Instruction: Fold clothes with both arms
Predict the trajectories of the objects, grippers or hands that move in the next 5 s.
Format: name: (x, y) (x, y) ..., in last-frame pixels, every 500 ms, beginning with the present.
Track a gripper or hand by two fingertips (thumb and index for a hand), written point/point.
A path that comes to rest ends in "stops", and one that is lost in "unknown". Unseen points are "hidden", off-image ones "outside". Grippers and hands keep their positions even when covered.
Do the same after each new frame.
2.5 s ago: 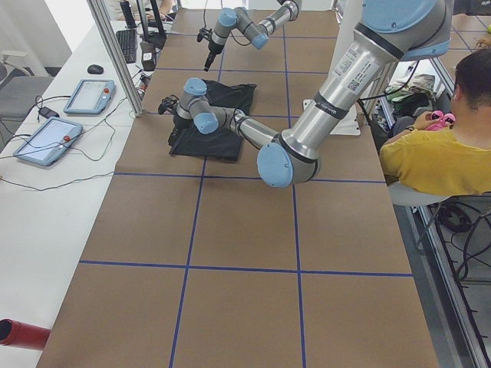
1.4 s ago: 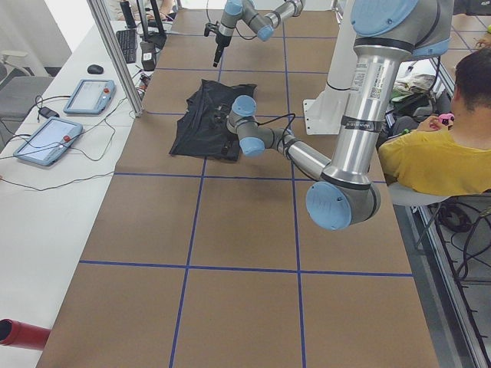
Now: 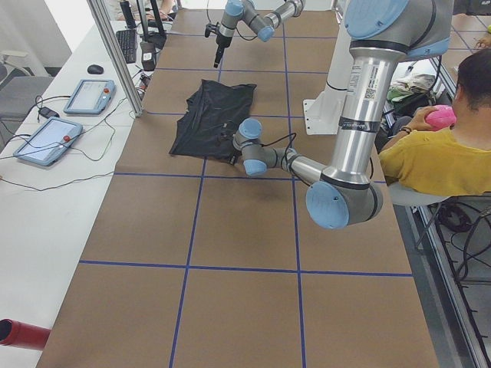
black garment: (213, 121) (214, 121) (214, 122) (214, 122) (211, 131) (204, 135) (197, 138) stops
hand on the left: (430, 119)/(435, 108) (427, 120)/(431, 110) (424, 121)/(427, 112) (421, 123)/(423, 113) (420, 125)/(419, 120) (419, 124)/(418, 117) (416, 121)/(416, 113) (415, 125)/(414, 118) (419, 125)/(414, 117) (426, 121)/(417, 110) (431, 117)/(417, 105)
robot's left gripper: (229, 162)/(233, 152) (230, 160)/(233, 152) (232, 159)/(234, 154) (234, 156)/(234, 155) (216, 169)/(216, 169) (176, 173)/(176, 173) (151, 173)/(153, 171) (149, 172)/(161, 160) (153, 173)/(166, 159) stops
robot's right gripper: (216, 68)/(218, 59) (216, 68)/(218, 59) (216, 68)/(218, 59) (216, 68)/(218, 59) (217, 70)/(219, 61) (218, 72)/(220, 63) (220, 74)/(221, 65) (211, 86)/(213, 78) (202, 105)/(206, 97) (206, 113)/(211, 106) (207, 114)/(211, 108)

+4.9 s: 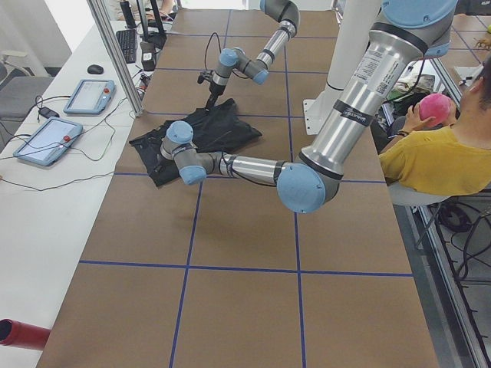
black garment: (195, 139) (195, 139) (196, 137) (198, 136) (220, 129) stops
pink plush toy: (436, 111) (429, 112) (426, 114) (422, 116) (423, 114) (426, 111) (429, 109) (425, 112) (419, 118) stops
hand on the left: (433, 118)/(419, 104) (424, 109)/(410, 109) (424, 111)/(408, 112) (425, 114)/(407, 114) (412, 116)/(407, 110) (417, 117)/(409, 106) (424, 119)/(411, 103) outside outside outside outside
hand on the right: (450, 112)/(450, 102) (444, 110)/(443, 101) (440, 111)/(436, 102) (437, 112)/(430, 103) (437, 108)/(434, 99) outside outside outside (418, 115)/(416, 102) (421, 117)/(420, 104) (427, 120)/(428, 109)
robot's right gripper: (207, 114)/(211, 108) (207, 113)/(210, 109) (208, 111)/(208, 110) (216, 106)/(216, 106) (242, 105)/(242, 105) (247, 105)/(247, 105) (240, 100)/(241, 94) (248, 104)/(245, 94) (251, 106)/(243, 95) (260, 106)/(251, 95) (260, 108)/(252, 99)

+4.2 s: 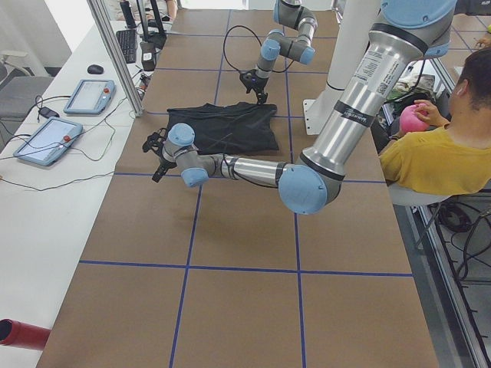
pink plush toy: (416, 120) (417, 119) (419, 118) (421, 117) (423, 116) (425, 116) (426, 115) (426, 114) (427, 113) (429, 112) (431, 109)
hand on the left: outside outside (413, 117)/(403, 110) (413, 117)/(405, 109) (414, 116)/(409, 107) (415, 115)/(413, 105) (421, 114)/(418, 104) (429, 113)/(423, 102) (436, 111)/(427, 100) (436, 111)/(424, 98) (434, 114)/(422, 99)
hand on the right: (418, 115)/(416, 102) (424, 118)/(424, 107) (430, 121)/(432, 111) (433, 119)/(434, 110) (433, 113)/(432, 105) (433, 106)/(429, 99) outside outside outside outside outside
robot's left gripper: (157, 178)/(169, 163) (158, 179)/(169, 164) (158, 179)/(170, 164) (157, 179)/(169, 164) (157, 179)/(169, 164) (157, 179)/(169, 164) (158, 178)/(169, 163) (157, 178)/(169, 163) (157, 177)/(169, 162) (157, 176)/(169, 161) (168, 161)/(176, 144)
robot's right gripper: (256, 106)/(247, 94) (261, 108)/(252, 97) (258, 109)/(252, 102) (258, 109)/(252, 103) (255, 106)/(253, 104) (254, 106)/(253, 104) (253, 104)/(253, 104) (254, 98)/(254, 98) (265, 96)/(264, 95) (263, 97)/(258, 89) (250, 89)/(247, 78)

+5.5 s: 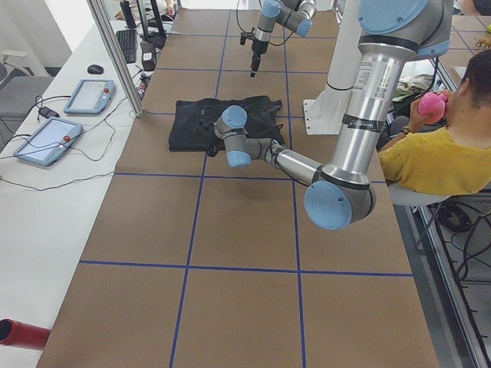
pink plush toy: (433, 107) (429, 105) (426, 103) (424, 103) (425, 106) (423, 110) (420, 113) (418, 111) (418, 114) (419, 115) (423, 109)
hand on the left: (432, 116)/(420, 100) (424, 114)/(415, 100) (416, 111)/(411, 100) (412, 111)/(409, 101) (419, 117)/(413, 102) (416, 119)/(412, 104) (407, 117)/(406, 107) (412, 123)/(401, 108) (407, 123)/(401, 110) (411, 120)/(408, 109) (431, 111)/(423, 99)
hand on the right: (447, 103)/(443, 93) (444, 105)/(444, 94) (442, 107)/(445, 95) (440, 109)/(445, 97) (438, 112)/(443, 104) (435, 111)/(438, 102) (431, 107)/(431, 96) (429, 109)/(431, 100) (425, 113)/(427, 104) (425, 116)/(428, 107) (438, 117)/(441, 109)
robot's left gripper: (208, 152)/(212, 133) (250, 147)/(250, 128) (275, 145)/(274, 127) (281, 144)/(279, 129) (281, 143)/(279, 133) (280, 138)/(280, 137) stops
robot's right gripper: (252, 77)/(252, 69) (254, 72)/(256, 68) (254, 73)/(256, 69) (255, 73)/(257, 69) (256, 74)/(257, 69) (258, 77)/(260, 72) (262, 88)/(268, 84) (261, 105)/(269, 100) (262, 108)/(270, 102) stops

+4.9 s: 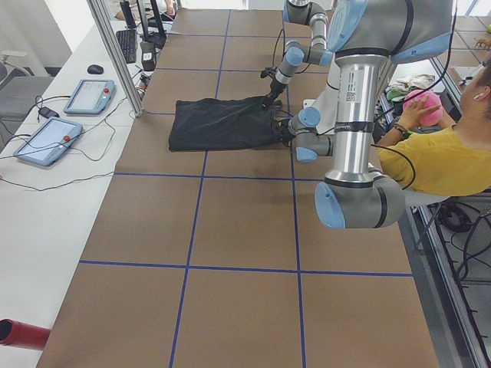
black garment: (226, 124) (226, 124) (225, 123) (226, 122) (233, 119) (239, 116) (242, 114) (236, 114) (233, 115) (229, 116) (227, 117)
pink plush toy: (423, 108) (420, 113) (411, 114) (403, 114) (411, 115) (418, 116) (424, 116) stops
hand on the left: (435, 110)/(426, 97) (413, 117)/(409, 106) (399, 124)/(395, 113) (395, 127)/(388, 116) (406, 120)/(398, 109) (416, 113)/(408, 103) (425, 107)/(416, 98) (427, 104)/(416, 97) (422, 105)/(415, 96) (417, 106)/(415, 96) (414, 110)/(412, 100)
hand on the right: (440, 117)/(443, 110) (432, 114)/(430, 105) (425, 116)/(422, 107) (422, 119)/(420, 110) (429, 115)/(427, 106) (435, 112)/(434, 102) (441, 110)/(440, 100) stops
robot's left gripper: (280, 138)/(280, 137) (280, 137)/(280, 137) (280, 136)/(280, 136) (282, 125)/(282, 124) (290, 110)/(290, 109) (288, 105)/(288, 105) (272, 104)/(272, 103) (246, 104)/(246, 103) (221, 108)/(221, 107) (208, 118)/(208, 118) (205, 127)/(205, 126)
robot's right gripper: (263, 109)/(269, 105) (264, 108)/(265, 107) (261, 106)/(262, 105) (265, 101)/(265, 100) (287, 86)/(287, 86) (279, 81)/(279, 81) (262, 81)/(262, 81) (250, 83)/(251, 82) (242, 85)/(243, 84) (235, 89)/(236, 89) (227, 95)/(228, 95)

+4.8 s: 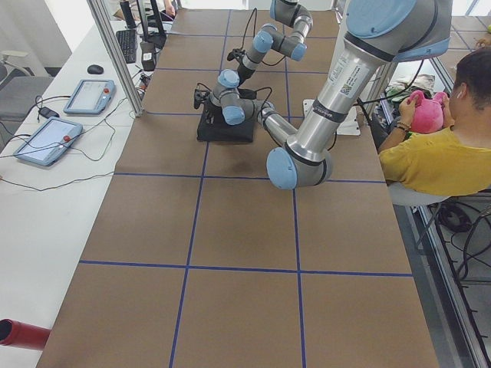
black garment: (227, 117) (226, 117) (225, 118) (224, 118) (223, 118) (221, 117) (218, 117) (216, 116) (214, 115) stops
pink plush toy: (427, 113) (422, 117) (416, 121) (417, 119) (431, 103) (425, 108) (416, 115) (408, 122) hidden hidden hidden
hand on the left: (414, 107)/(414, 96) (414, 113)/(409, 105) (414, 120)/(404, 114) (415, 122)/(402, 117) (419, 109)/(409, 102) (414, 114)/(403, 108) (408, 120)/(396, 116) (401, 127)/(389, 125) outside outside outside
hand on the right: (444, 109)/(444, 99) (439, 116)/(439, 107) (435, 123)/(433, 115) (435, 126)/(432, 118) (448, 115)/(444, 107) (443, 119)/(439, 112) (436, 125)/(432, 119) (429, 131)/(425, 127) outside outside outside
robot's left gripper: (205, 124)/(205, 123) (204, 128)/(204, 128) (201, 130)/(202, 126) (193, 130)/(197, 115) (194, 134)/(200, 119) stops
robot's right gripper: (231, 93)/(231, 93) (226, 96)/(227, 95) (220, 93)/(222, 92) (215, 93)/(222, 85) (231, 107)/(236, 98) (232, 110)/(232, 110) (216, 106)/(216, 106) (193, 101)/(193, 101) (184, 95)/(184, 95) (193, 105)/(193, 104) (206, 113)/(208, 108)

